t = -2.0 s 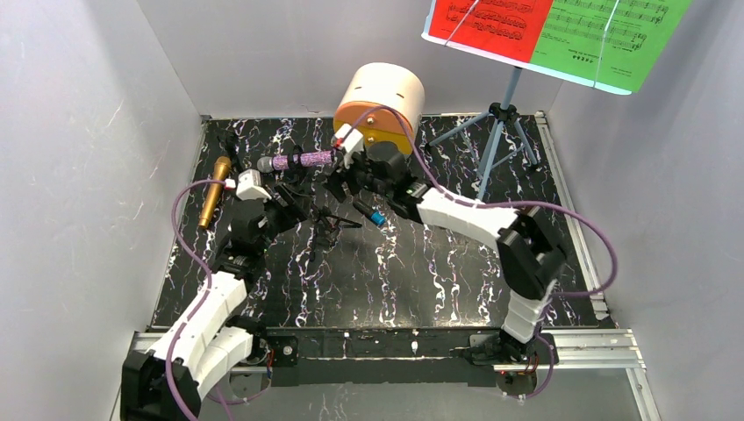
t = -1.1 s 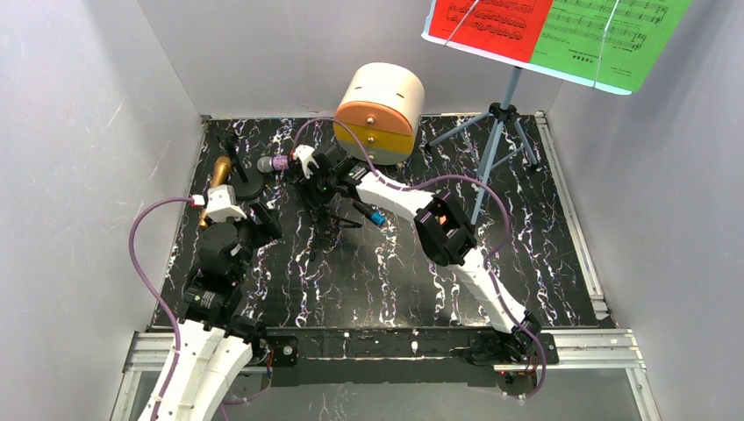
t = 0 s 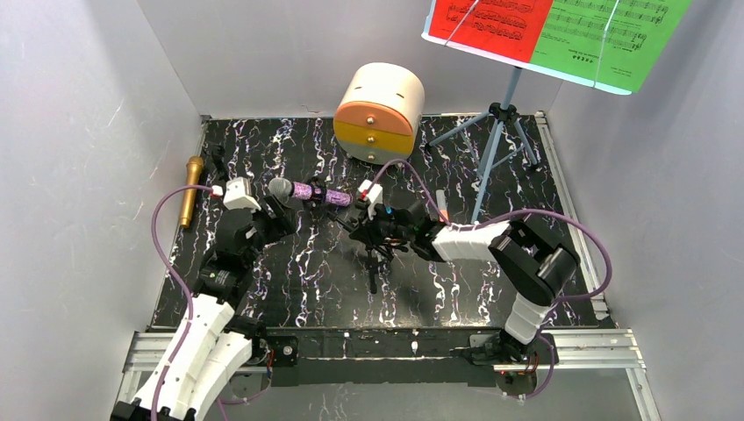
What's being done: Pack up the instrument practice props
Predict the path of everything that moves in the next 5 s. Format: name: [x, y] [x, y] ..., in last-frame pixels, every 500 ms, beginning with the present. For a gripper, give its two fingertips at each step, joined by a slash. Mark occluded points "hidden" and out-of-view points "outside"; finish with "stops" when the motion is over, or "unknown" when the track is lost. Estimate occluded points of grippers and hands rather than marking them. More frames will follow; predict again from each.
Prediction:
purple glitter microphone: [309, 192] [312, 188] [314, 185] [313, 187] [313, 188] [312, 190] [324, 193] [350, 196] [358, 186] [359, 178] [359, 171]
black microphone tripod with shock mount: [355, 228] [359, 231] [363, 235] [363, 232] [363, 230] [359, 226] [346, 222] [348, 221] [350, 213] [352, 209] [354, 204]
gold microphone: [191, 191] [199, 191] stops
robot's left gripper: [269, 217]/[292, 208] [275, 202]/[298, 194] [280, 176]/[308, 180] [293, 167]/[318, 177] [320, 172]/[337, 187] [324, 173]/[335, 186] [339, 182]/[349, 198] [348, 183]/[355, 199] [358, 178]/[363, 196] [363, 174]/[367, 191] [345, 160]/[364, 187]
robot's right gripper: [350, 233]/[353, 229] [357, 232]/[359, 228] [364, 236]/[366, 231] [366, 227]/[368, 222] [364, 228]/[366, 223] [347, 222]/[349, 217] [336, 216]/[338, 211] [359, 229]/[372, 202] [366, 206]/[380, 179] [363, 186]/[372, 173] [367, 177]/[376, 168]

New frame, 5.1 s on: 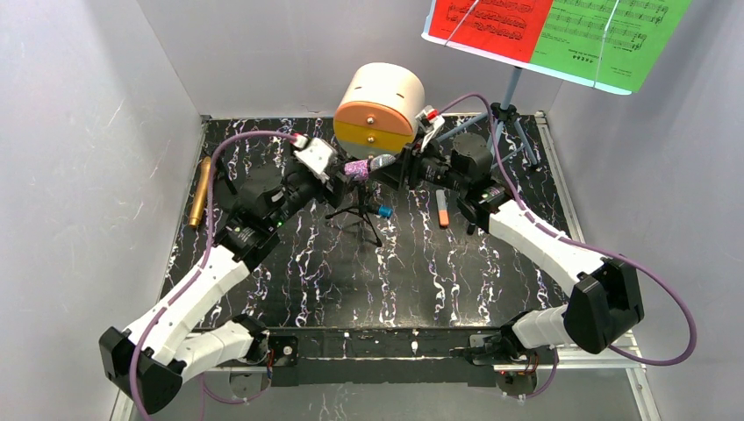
purple glitter microphone: [359, 169] [362, 168] [371, 168] [380, 169] [401, 181] [424, 195] [414, 209] [394, 212] [380, 216] [366, 221] hidden
robot's left gripper: [329, 152]/[354, 173] [335, 156]/[345, 158] [333, 155]/[337, 155] [318, 155]/[322, 156] [314, 154]/[318, 155] [295, 152]/[322, 157] [298, 146]/[330, 166] [358, 176]/[374, 199] [377, 194]/[389, 215] [381, 207]/[385, 217] [316, 208]/[329, 216]
robot's right gripper: [369, 173]/[379, 164] [371, 168]/[382, 161] [376, 173]/[388, 166] [396, 174]/[408, 164] [422, 167]/[436, 157] [431, 171]/[446, 162] [422, 180]/[434, 171] [402, 179]/[410, 170] [379, 193]/[385, 181] [375, 193]/[381, 180] [403, 208]/[419, 176]

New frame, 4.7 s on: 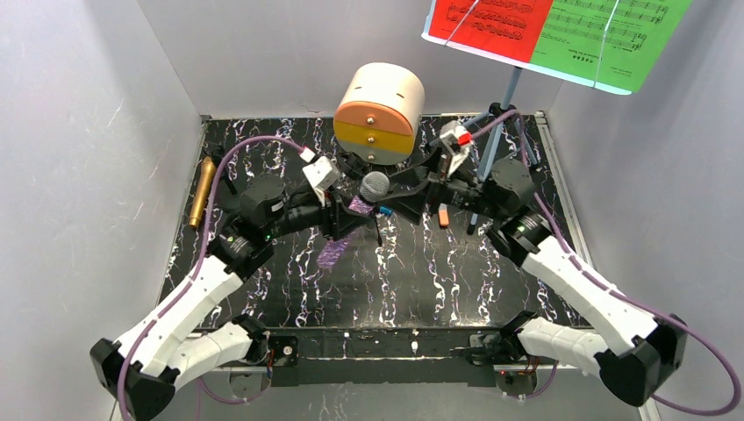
purple glitter microphone: [353, 220] hidden hidden hidden hidden hidden [158, 280] stops
robot's left gripper: [361, 205]/[369, 216] [280, 212]/[295, 219] [226, 239]/[239, 244] [207, 261]/[219, 265] [199, 264]/[211, 269] [193, 260]/[212, 269] [203, 230]/[228, 233] [278, 197]/[307, 199] [343, 195]/[367, 205] [355, 189]/[373, 196] [368, 179]/[381, 185]
robot's right gripper: [380, 199]/[390, 177] [417, 220]/[438, 190] [434, 225]/[460, 198] [447, 226]/[474, 200] stops

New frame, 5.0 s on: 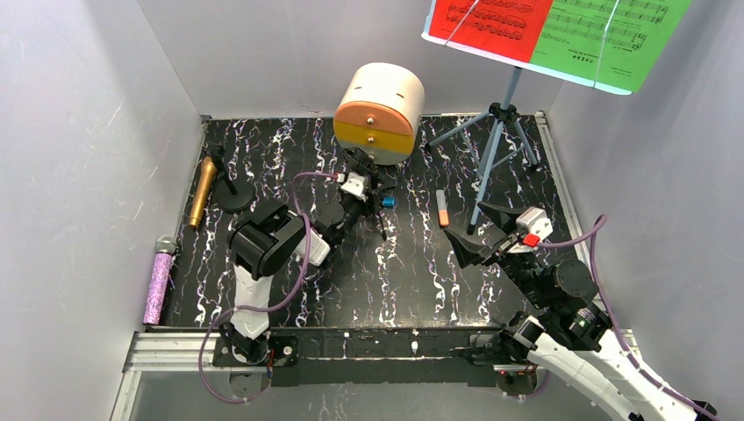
black microphone tripod with shock mount: [367, 191] [359, 193] [313, 210] [268, 228] [230, 241] [230, 239] [208, 231] stops
robot's left gripper: [368, 180]/[381, 185] [365, 185]/[371, 187] [305, 205]/[311, 205] [238, 224]/[245, 221] [216, 237]/[222, 233] [208, 242]/[214, 238] [204, 244]/[213, 234] [202, 246]/[222, 226] [205, 235]/[230, 210] [220, 205]/[259, 194] [271, 211]/[306, 223]
robot's right gripper: [444, 227]/[476, 203] [444, 226]/[476, 202] [443, 226]/[474, 202] [440, 228]/[471, 203] [437, 229]/[468, 204] [435, 230]/[465, 206] [434, 230]/[463, 205] [431, 230]/[460, 205] [421, 230]/[450, 207] [404, 222]/[434, 207] [475, 158]/[508, 163]

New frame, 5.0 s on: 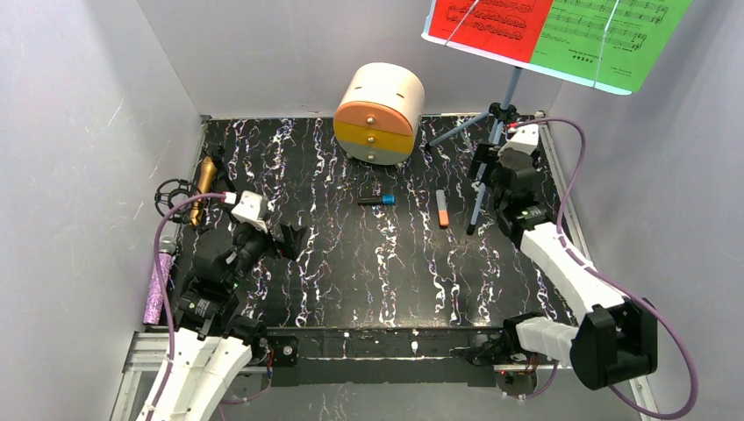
music stand with red and green sheets: [541, 76] [531, 79] [522, 82] [508, 90] [496, 96] [480, 97] [459, 95] [481, 98] stops
robot's left gripper: [271, 212]/[307, 224] [276, 212]/[310, 228] [278, 214]/[312, 229] [281, 214]/[314, 229] [283, 215]/[315, 229] [295, 211]/[325, 223] [310, 193]/[336, 202] [321, 183]/[345, 193] [345, 166]/[368, 180] [380, 179]/[405, 195] [396, 191]/[417, 208]
robot's right gripper: [477, 156]/[509, 162] [483, 156]/[493, 158] [470, 167]/[474, 167] [437, 187]/[441, 187] [419, 194]/[422, 194] [400, 197]/[403, 197] [392, 194]/[396, 193] [397, 201]/[412, 196] [419, 205]/[446, 201] [442, 202]/[473, 199] [446, 177]/[477, 179]

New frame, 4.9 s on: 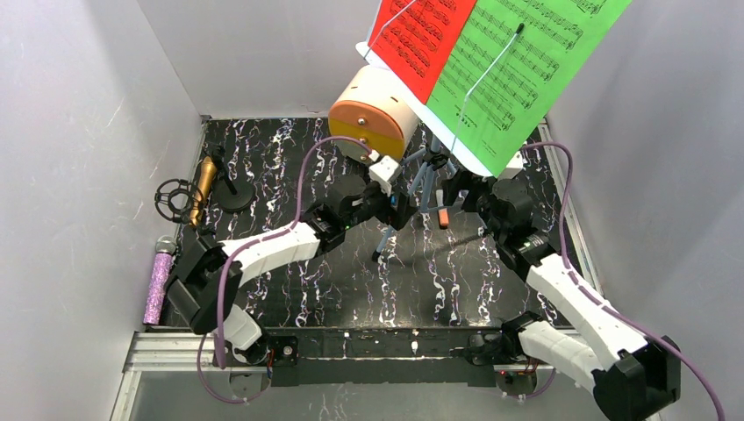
music stand with red and green sheets: [481, 98] [474, 94] [467, 90] [429, 94] [424, 94] [443, 96] [458, 100] stops
round cream box with coloured drawers: [374, 116] [373, 115] [372, 114] [364, 117] [360, 117] stops
robot's left gripper: [395, 189]/[417, 207] [409, 205]/[413, 210] [394, 196]/[398, 199] [377, 205]/[382, 208] [379, 203]/[383, 206] [390, 203]/[394, 205] [397, 211]/[413, 222] [379, 194]/[406, 206] [392, 145]/[417, 162] [435, 109]/[461, 126] [455, 71]/[475, 81]
robot's right gripper: [444, 180]/[475, 181] [447, 183]/[466, 183] [439, 183]/[444, 180] [421, 185]/[425, 181] [418, 179]/[423, 176] [421, 177]/[435, 170] [425, 183]/[452, 178] [457, 179]/[488, 182] [514, 155]/[553, 158] [500, 131]/[536, 127] [479, 105]/[513, 101]

